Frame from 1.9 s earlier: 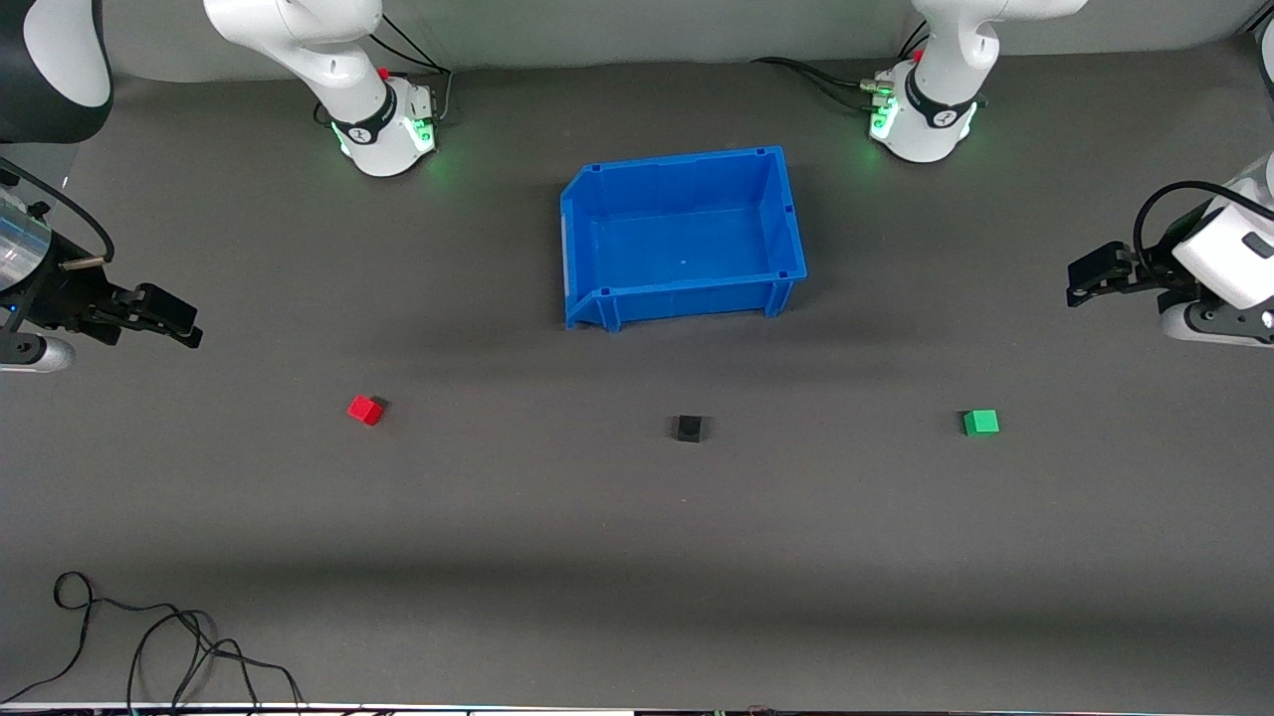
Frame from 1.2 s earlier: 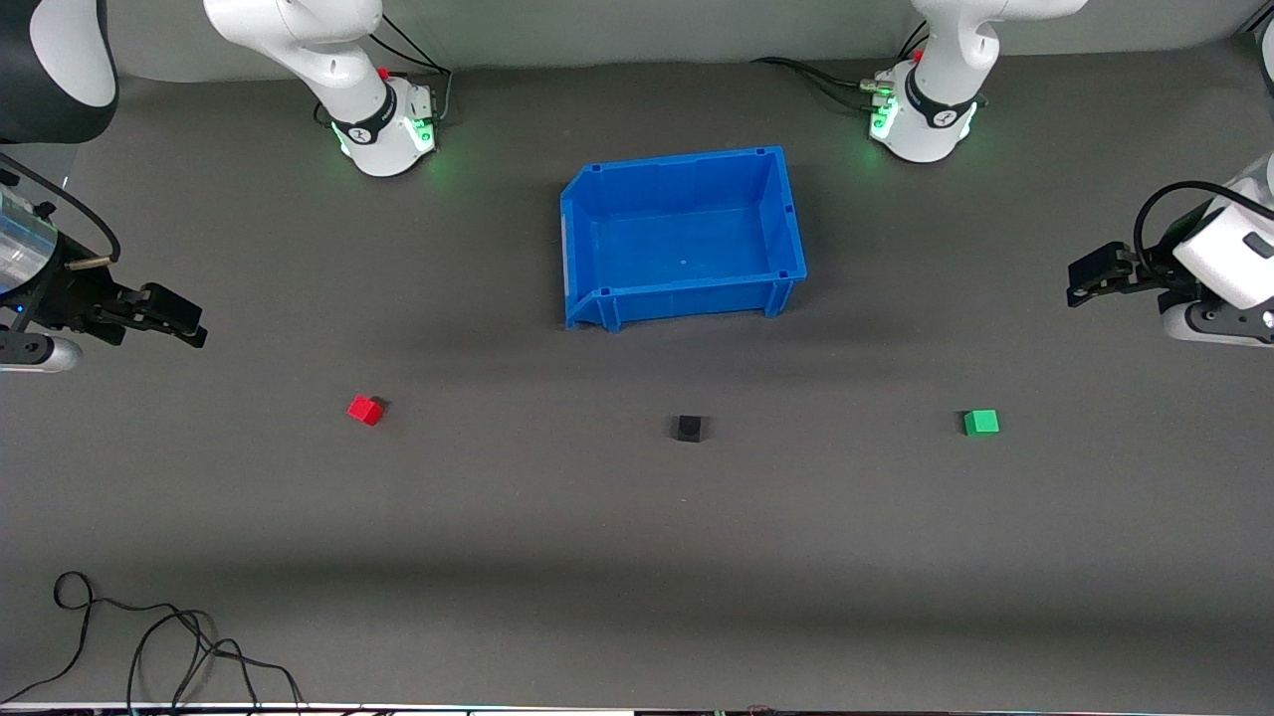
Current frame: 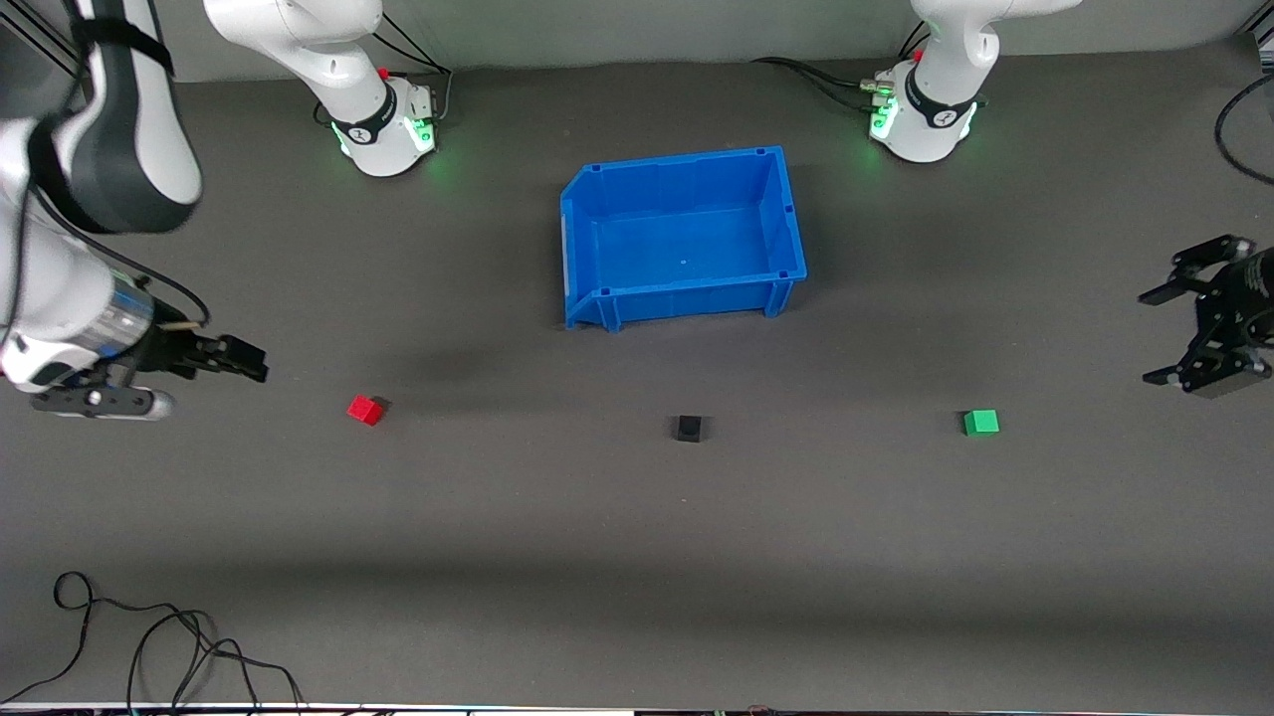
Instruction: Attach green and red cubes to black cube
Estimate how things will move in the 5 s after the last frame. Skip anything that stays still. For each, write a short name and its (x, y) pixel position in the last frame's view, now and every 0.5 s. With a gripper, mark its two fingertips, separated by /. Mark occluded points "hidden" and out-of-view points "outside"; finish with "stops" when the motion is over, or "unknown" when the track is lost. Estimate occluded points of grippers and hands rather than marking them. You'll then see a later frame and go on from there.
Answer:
red cube: (366, 410) (366, 410) (366, 410) (366, 410) (366, 410) (366, 410) (369, 411) (370, 412) (375, 417) (417, 434) (477, 457)
green cube: (981, 422) (981, 422) (981, 422) (981, 422) (981, 422) (981, 422) (983, 423) (987, 429) (989, 440) (945, 443) (850, 436)
robot's left gripper: (1148, 378)/(1146, 305) (1108, 424)/(1093, 355) (1048, 446)/(1033, 388) (1004, 454)/(989, 402) (994, 449)/(981, 398) (984, 435)/(979, 412) (984, 434)/(980, 414) (990, 442)/(985, 421) (996, 455)/(991, 433) (952, 456)/(948, 435) (848, 454)/(846, 432)
robot's right gripper: (197, 372)/(262, 375) (260, 397)/(315, 404) (303, 414)/(351, 424) (325, 419)/(370, 434) (349, 415)/(388, 430) (355, 418)/(385, 429) (358, 420)/(381, 429) (360, 421)/(378, 428) (360, 422)/(377, 432) (408, 436)/(421, 452) (467, 454)/(472, 475)

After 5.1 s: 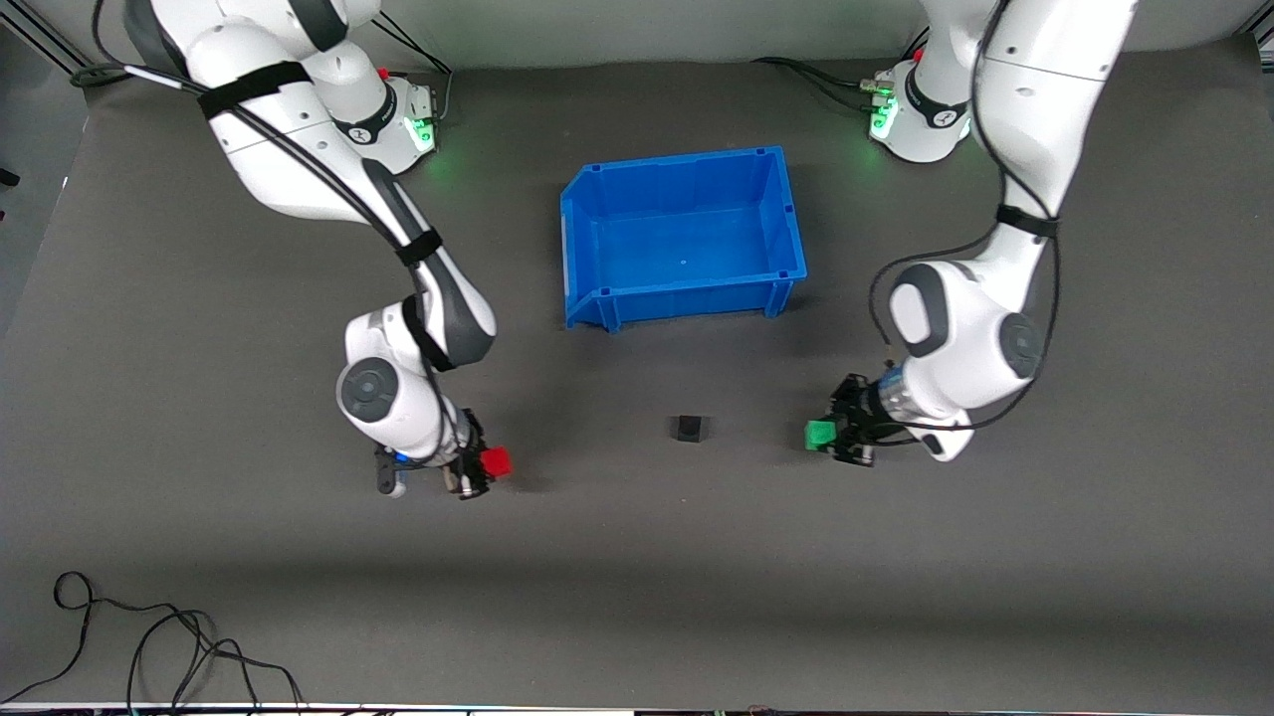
red cube: (494, 463) (560, 460) (584, 456) (606, 453) (626, 449) (631, 445) stops
green cube: (820, 434) (763, 416) (744, 418) (726, 421) (710, 425) (701, 432) (692, 440) (688, 444) stops
black cube: (689, 428) (689, 428) (688, 426) (687, 425) (686, 425) (677, 432) (669, 440) stops
robot's left gripper: (822, 449)/(821, 428) (762, 431)/(762, 411) (740, 432)/(740, 412) (720, 437)/(721, 417) (707, 437)/(708, 418) (699, 442)/(699, 422) (693, 455)/(690, 434) (685, 455)/(683, 434) (686, 460)/(683, 427) (714, 481)/(707, 429) (853, 492)/(857, 435)
robot's right gripper: (486, 457)/(489, 479) (552, 454)/(551, 477) (607, 417)/(604, 440) (616, 430)/(611, 453) (619, 441)/(614, 463) (617, 442)/(613, 464) (626, 434)/(622, 456) (630, 429)/(627, 451) (632, 433)/(628, 455) (634, 433)/(629, 458) (634, 421)/(632, 475)

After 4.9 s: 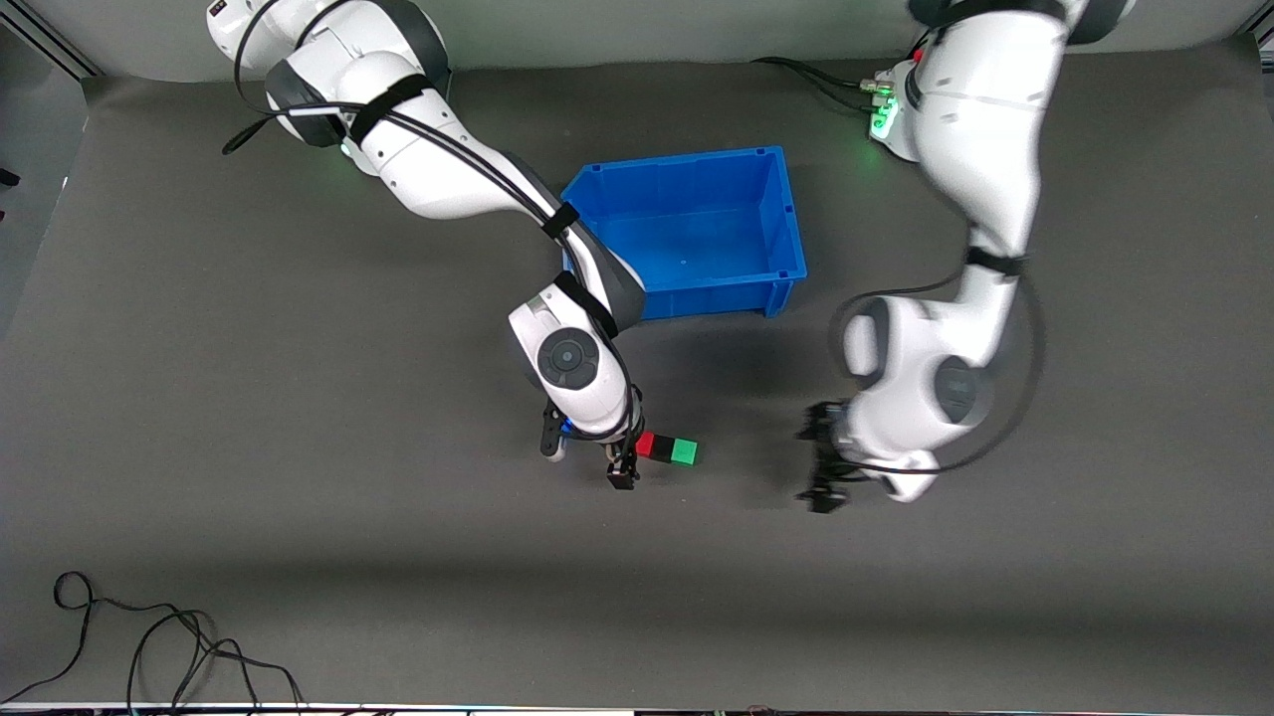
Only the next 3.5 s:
robot's left gripper: (800, 496)/(798, 440) (988, 446)/(1012, 393) (1101, 351)/(1160, 325) (1102, 319)/(1183, 315) (1084, 315)/(1170, 315) (1072, 304)/(1158, 307) stops
robot's right gripper: (638, 425)/(633, 475) (572, 392)/(586, 451) (404, 327)/(446, 383) (204, 303)/(264, 335) (93, 309)/(161, 328) (97, 323)/(165, 334) (109, 313)/(176, 322) (117, 314)/(185, 322)

